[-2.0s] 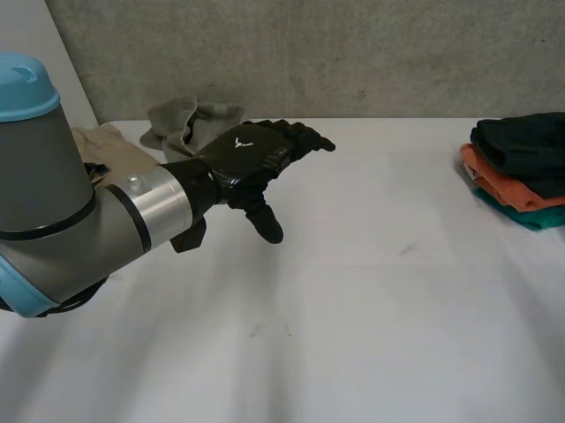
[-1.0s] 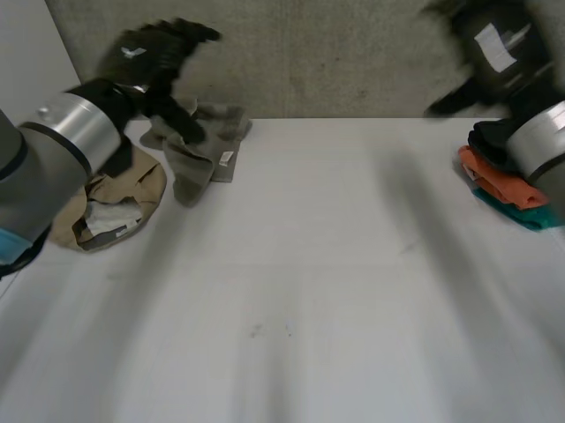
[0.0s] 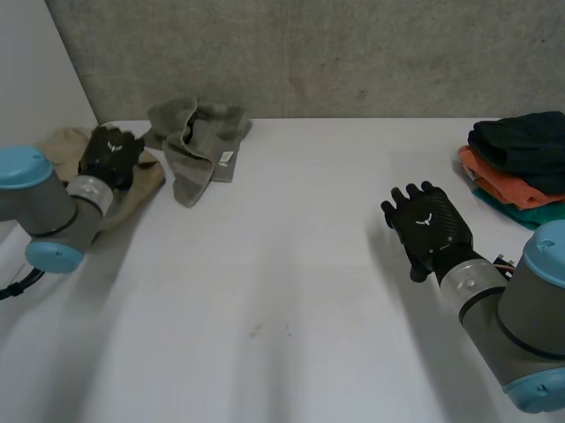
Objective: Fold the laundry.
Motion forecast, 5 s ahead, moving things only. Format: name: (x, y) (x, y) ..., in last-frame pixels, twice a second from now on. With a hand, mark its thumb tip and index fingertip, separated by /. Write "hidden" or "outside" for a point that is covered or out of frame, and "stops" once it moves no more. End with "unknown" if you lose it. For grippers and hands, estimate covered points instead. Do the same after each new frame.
tan shorts: (95, 182) (156, 209) (214, 230) (260, 225) (299, 223) (316, 225) (314, 218) (307, 201) (320, 247) (326, 176) (312, 137)
left robot hand: (126, 186)/(142, 145) (155, 183)/(169, 117) (174, 184)/(185, 100) (151, 207)/(163, 126) (146, 230)/(162, 158) (174, 246)/(193, 193) (188, 233)/(206, 196) (174, 198)/(188, 172) (185, 278)/(204, 251) (187, 153)/(202, 129) (197, 93)/(211, 55)
right robot hand: (417, 279)/(385, 205) (402, 270)/(378, 193) (395, 253)/(378, 178) (421, 202)/(408, 154) (442, 173)/(431, 124) (420, 232)/(405, 159) (386, 297)/(365, 231) (414, 247)/(388, 195) (432, 286)/(405, 252) (444, 156)/(427, 127) (414, 103)/(397, 58)

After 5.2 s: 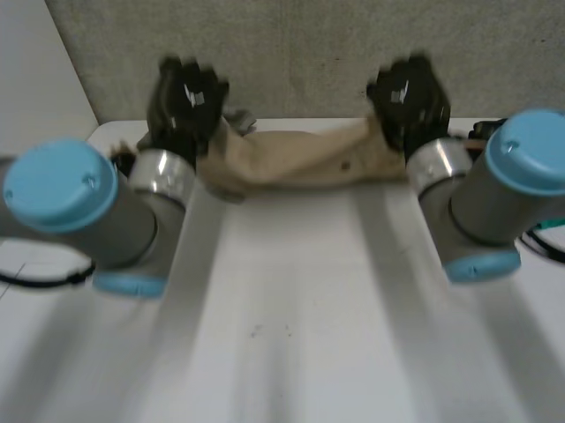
tan shorts: (305, 159) (313, 184) (320, 210) (328, 236) (326, 235) (339, 242) (318, 247) (311, 252) stops
left robot hand: (208, 137)/(225, 85) (225, 147)/(244, 100) (242, 157)/(263, 115) (260, 167)/(282, 130) (241, 203)/(264, 121) (229, 229)/(248, 141) (226, 205)/(243, 114) (280, 237)/(299, 155) (294, 249)/(333, 163) (296, 251)/(358, 157) (296, 254)/(372, 155)
right robot hand: (391, 143)/(371, 88) (401, 159)/(383, 108) (411, 176)/(396, 128) (420, 192)/(409, 148) (433, 248)/(420, 201) (446, 244)/(432, 211) (305, 263)/(289, 224) (330, 248)/(312, 183) (343, 263)/(320, 189) (335, 291)/(308, 214) (328, 304)/(299, 229)

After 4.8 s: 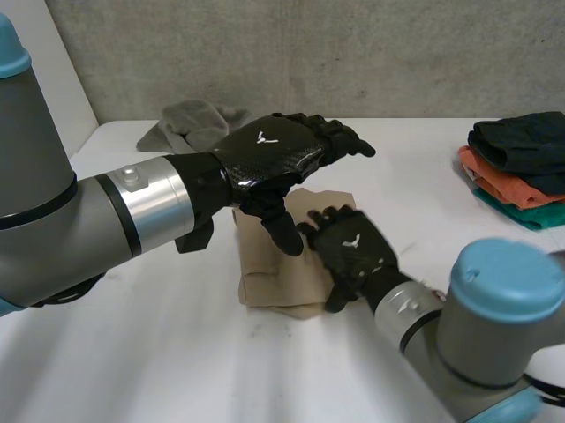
tan shorts: (313, 254) (313, 249) (313, 229) (415, 105) (492, 54) (531, 110) (547, 119) (540, 148) stops
left robot hand: (297, 253)/(373, 153) (296, 255)/(371, 158) (295, 257)/(370, 160) (287, 248)/(361, 150) (283, 243)/(355, 145) (283, 246)/(355, 148) (283, 245)/(355, 147) (282, 241)/(356, 141) (279, 234)/(349, 134) (174, 96)/(175, 0) (183, 191)/(206, 144)
right robot hand: (331, 308)/(300, 228) (322, 296)/(298, 229) (325, 256)/(300, 208) (436, 115)/(369, 90) (503, 31)/(411, 19) outside outside outside outside (351, 134)/(329, 37) (362, 259)/(332, 178)

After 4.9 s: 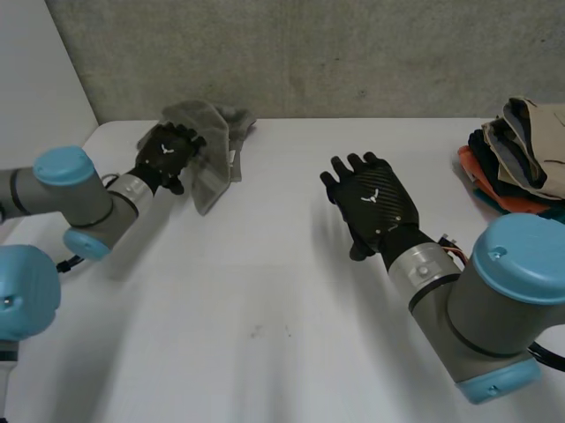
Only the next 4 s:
gray towel: (201, 147) (201, 147) (203, 145) (260, 203) (293, 256) (289, 252) (290, 247) (308, 242) (322, 238)
left robot hand: (180, 192)/(204, 142) (193, 188)/(214, 152) (202, 179)/(218, 159) (286, 220)/(307, 178) (246, 181)/(265, 106) (232, 191)/(249, 146) (226, 201)/(243, 174) (250, 208)/(277, 152) (270, 213)/(304, 135)
right robot hand: (355, 256)/(324, 176) (392, 269)/(365, 184) (426, 263)/(406, 172) (428, 234)/(409, 140) (415, 254)/(392, 173) (385, 288)/(363, 223) (364, 300)/(344, 246) (385, 227)/(366, 165) (401, 169)/(384, 100)

